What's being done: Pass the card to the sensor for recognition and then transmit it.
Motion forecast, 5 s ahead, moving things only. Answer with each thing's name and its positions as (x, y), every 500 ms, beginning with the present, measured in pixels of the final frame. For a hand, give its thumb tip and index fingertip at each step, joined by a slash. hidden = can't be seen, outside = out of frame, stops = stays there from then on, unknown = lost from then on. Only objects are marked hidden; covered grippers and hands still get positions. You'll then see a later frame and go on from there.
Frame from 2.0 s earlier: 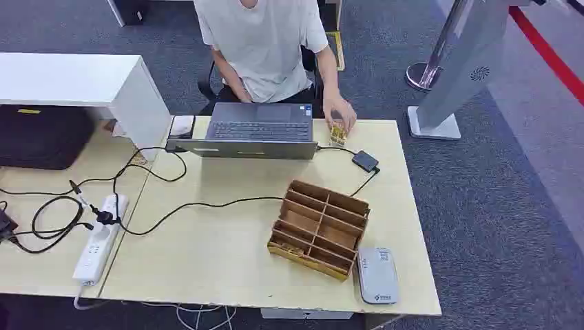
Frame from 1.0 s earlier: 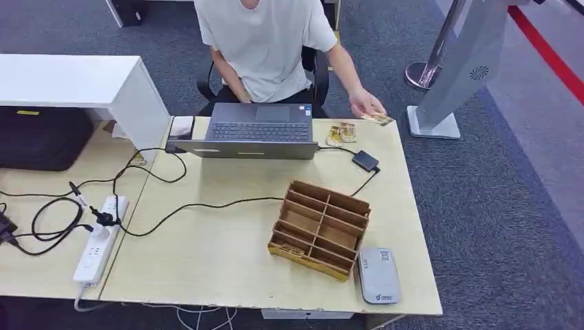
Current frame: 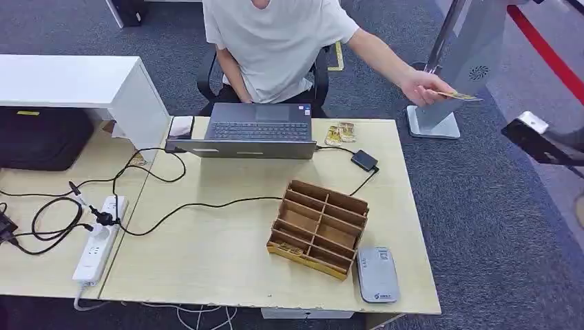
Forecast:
yellow card: (459, 96) (435, 129) (422, 132) (419, 118) (429, 136) (441, 182) (445, 227) (423, 258) (383, 279) (355, 289) (368, 241)
grey card reader: (379, 275) (379, 275) (379, 275) (379, 275) (379, 275) (379, 275) (379, 275) (376, 273) (372, 269) (366, 263) (362, 262)
human hand: (453, 93) (433, 124) (425, 126) (416, 116) (350, 103) (268, 82) hidden hidden hidden hidden hidden
robot hand: outside (436, 139)/(457, 73) (421, 139)/(431, 87) (420, 123)/(422, 110) (430, 138)/(437, 127) (443, 185)/(455, 173) (449, 230)/(458, 220) (427, 261)/(432, 251) (386, 282)/(388, 271) (357, 291)/(355, 280) (368, 245)/(371, 234)

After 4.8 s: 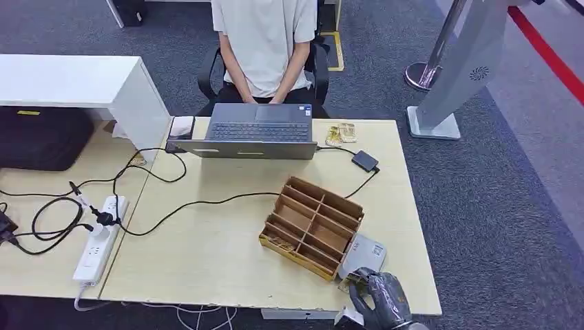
yellow card: (351, 282) (394, 180) (377, 138) (360, 97) (343, 102) (326, 118) (323, 121) (341, 132) stops
yellow card: (281, 243) (281, 243) (281, 243) (281, 243) (281, 243) (281, 243) (281, 243) (281, 243) (285, 243) (289, 242) (300, 242)
wooden compartment organizer: (312, 228) (312, 228) (312, 228) (312, 228) (312, 228) (312, 228) (312, 228) (312, 228) (315, 226) (318, 224) (325, 217)
grey card reader: (362, 262) (362, 263) (362, 263) (362, 263) (363, 263) (364, 263) (364, 263) (364, 263) (366, 264) (368, 265) (376, 265)
human hand: hidden (287, 79) (321, 82) (355, 85) (343, 93) (318, 102) (318, 110) (338, 127) (335, 153) (326, 180) (326, 175)
robot hand: (351, 285)/(351, 274) (394, 184)/(400, 173) (377, 143)/(382, 120) (359, 102)/(365, 67) (401, 115)/(416, 69) (458, 141)/(484, 85) (506, 166)/(540, 106) (480, 200)/(505, 150) (449, 239)/(472, 196) (422, 280)/(444, 241) (381, 296)/(390, 255)

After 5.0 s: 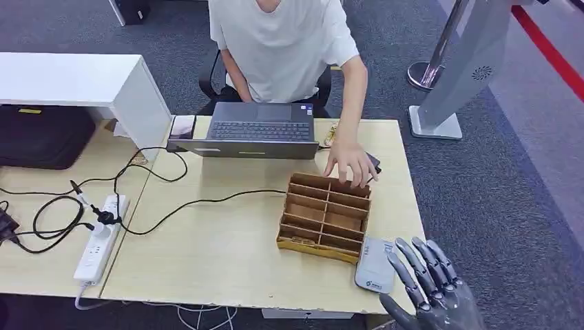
human hand: (326, 175) (325, 176) (333, 126) (330, 121) (328, 131) stops
robot hand: (381, 296)/(390, 255) (349, 311)/(344, 264) (324, 315)/(313, 266) (315, 306)/(304, 258) (309, 284)/(301, 235) (306, 279)/(299, 229) (303, 278)/(297, 228) (303, 274)/(296, 223) (306, 268)/(301, 218) (310, 261)/(308, 215) (312, 250)/(309, 233)

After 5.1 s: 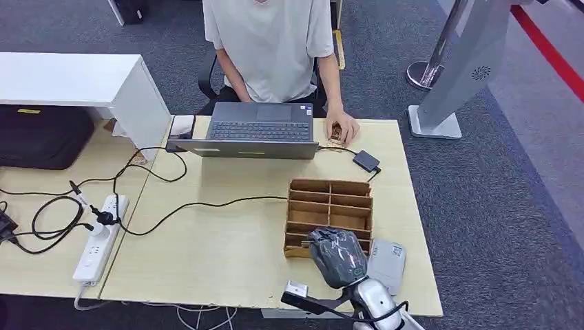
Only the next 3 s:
yellow card: (310, 244) (310, 244) (310, 243) (307, 202) (319, 174) (331, 145) (343, 117)
human hand: (328, 135) (328, 135) (328, 135) (328, 135) (331, 127) (334, 119) (337, 111)
robot hand: (312, 248)/(309, 237) (312, 247)/(309, 238) (311, 246)/(308, 238) (317, 193)/(314, 181) (326, 169)/(325, 143) (336, 145)/(336, 104) (346, 121)/(348, 65)

